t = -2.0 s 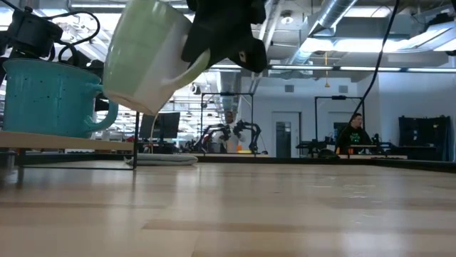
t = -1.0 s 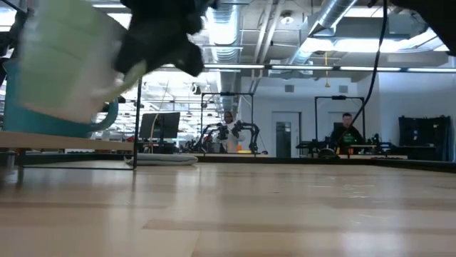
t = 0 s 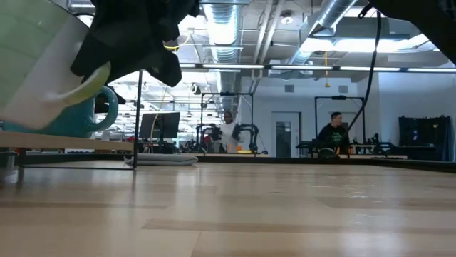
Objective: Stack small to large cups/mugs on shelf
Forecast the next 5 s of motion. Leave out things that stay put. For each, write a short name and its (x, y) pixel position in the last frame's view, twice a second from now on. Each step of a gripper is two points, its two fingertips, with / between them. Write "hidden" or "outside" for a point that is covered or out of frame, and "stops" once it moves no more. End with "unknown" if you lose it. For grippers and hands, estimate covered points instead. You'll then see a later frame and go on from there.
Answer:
green and white mug: (38, 65) (38, 69) (35, 70) (29, 70) (22, 71) (23, 71) (25, 71) (26, 71) (26, 71) (21, 70) (18, 70)
robot's right gripper: (78, 71)/(87, 81) (77, 68)/(91, 84) (61, 55)/(78, 75) (42, 39)/(61, 62) (14, 54)/(39, 81) (31, 68)/(52, 92) (24, 58)/(53, 93) (42, 47)/(68, 79) (41, 34)/(65, 65) (20, 13)/(49, 48) (16, 10)/(48, 48)

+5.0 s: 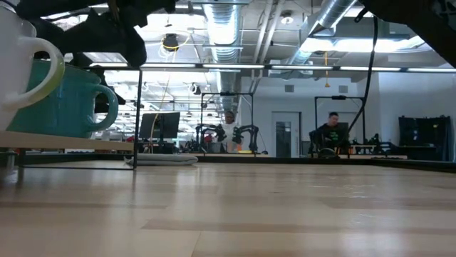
robot's right gripper: (16, 10)/(48, 48) (41, 33)/(72, 72) (41, 27)/(75, 73) (20, 6)/(57, 59) outside/(49, 52) outside/(43, 46) (142, 62)/(163, 85) (208, 9)/(217, 23) outside outside (355, 27)/(359, 42)

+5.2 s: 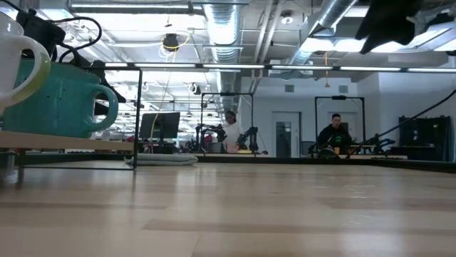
robot's right gripper: (356, 39)/(361, 53) (374, 25)/(377, 49) outside outside outside outside outside outside outside outside outside

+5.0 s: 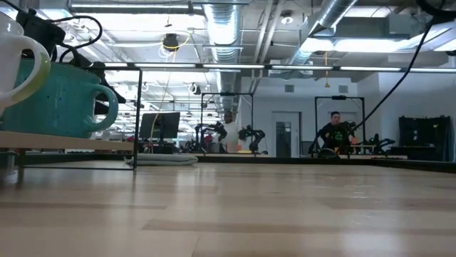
teal mug with white handle: hidden hidden (449, 125) (431, 129) (419, 130) (413, 131) (401, 131) (381, 132) (356, 134) (326, 136) (319, 136)
robot's right gripper: outside outside outside outside outside outside outside (435, 112)/(422, 117) (391, 117)/(388, 120) (351, 120)/(352, 122) (345, 121)/(346, 122)

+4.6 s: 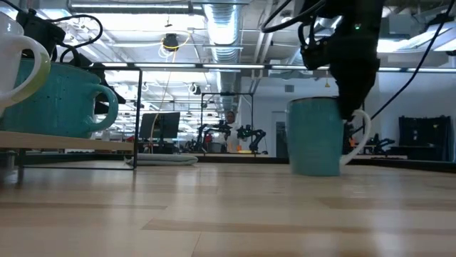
teal mug with white handle: (320, 136) (319, 136) (316, 137) (313, 137) (312, 135) (286, 111) (256, 72) (222, 63) (167, 47) (71, 30) (26, 16)
robot's right gripper: (345, 120)/(348, 122) (345, 120)/(345, 122) (340, 122)/(343, 122) (346, 139)/(346, 137) (342, 130)/(343, 130) (316, 110)/(316, 111) (288, 77)/(287, 79) (260, 70)/(259, 72) (218, 45)/(218, 50) outside outside

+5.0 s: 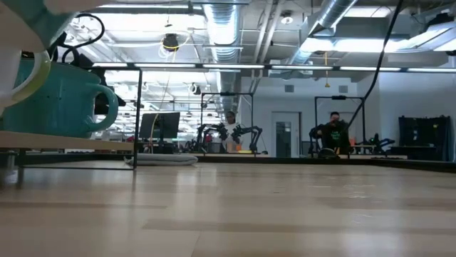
teal mug with white handle: (26, 16) (24, 20) (23, 25) (21, 30) (18, 26) (15, 23) (12, 20) (9, 18) (3, 9) hidden hidden
robot's right gripper: outside outside (44, 8)/(58, 22) outside/(38, 5) outside outside outside outside outside outside outside

